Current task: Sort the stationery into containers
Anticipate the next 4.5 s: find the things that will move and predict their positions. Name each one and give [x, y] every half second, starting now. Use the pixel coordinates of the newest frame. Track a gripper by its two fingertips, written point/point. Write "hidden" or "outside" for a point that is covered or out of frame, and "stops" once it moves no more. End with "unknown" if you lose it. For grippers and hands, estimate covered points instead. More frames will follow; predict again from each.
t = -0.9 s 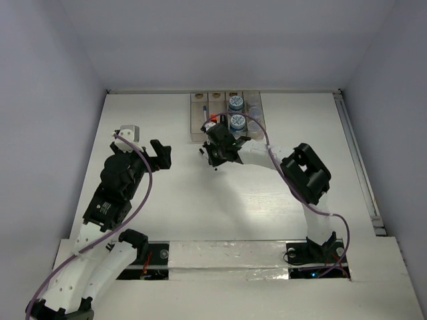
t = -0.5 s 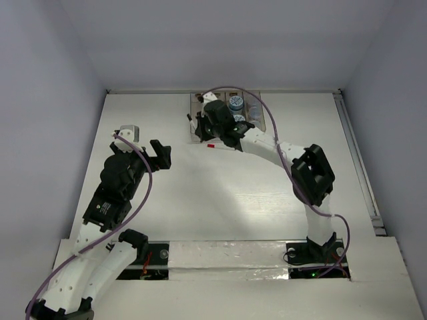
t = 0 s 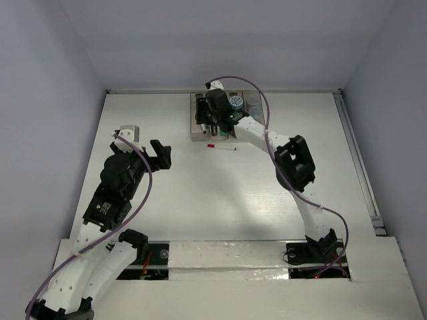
white marker with red cap: [222, 147] [222, 147] [222, 147] [221, 148] [217, 151] [212, 154] [198, 135] [196, 124] [201, 124] [202, 125]
left gripper: [168, 148]/[153, 141] [168, 148]/[154, 141] [169, 148]/[154, 141] [171, 148]/[155, 141] [171, 148]/[155, 141] [170, 148]/[155, 141] [170, 148]/[155, 141] [169, 147]/[153, 141] [167, 147]/[150, 142] [161, 147]/[140, 147]
right gripper: [197, 123]/[207, 123] [224, 147]/[221, 137] [231, 157]/[226, 145] [224, 157]/[221, 144] [217, 157]/[217, 148] [212, 158]/[214, 153] [198, 136]/[201, 135] [207, 127]/[208, 120] [225, 129]/[223, 115] [267, 150]/[260, 127]

